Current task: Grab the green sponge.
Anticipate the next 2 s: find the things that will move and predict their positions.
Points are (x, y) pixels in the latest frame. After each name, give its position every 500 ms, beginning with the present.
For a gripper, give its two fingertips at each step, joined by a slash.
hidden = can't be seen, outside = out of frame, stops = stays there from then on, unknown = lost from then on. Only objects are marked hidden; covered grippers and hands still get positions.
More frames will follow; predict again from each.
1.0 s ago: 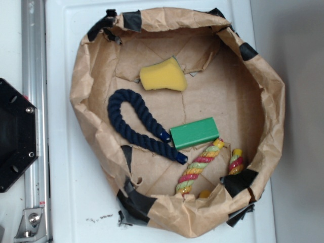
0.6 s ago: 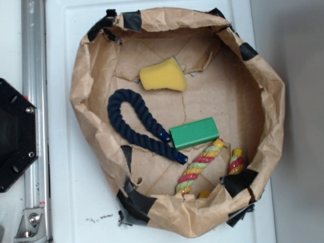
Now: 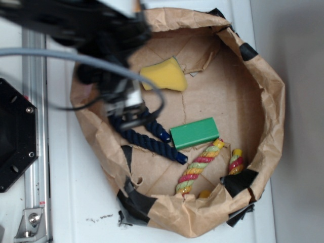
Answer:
yellow and green sponge: (164, 75) hidden (164, 75) (159, 63) (166, 62)
black robot gripper: (112, 109)/(99, 43) (158, 124)/(155, 44) (170, 99)/(165, 34) (166, 83)/(161, 42) (172, 85)/(167, 44)

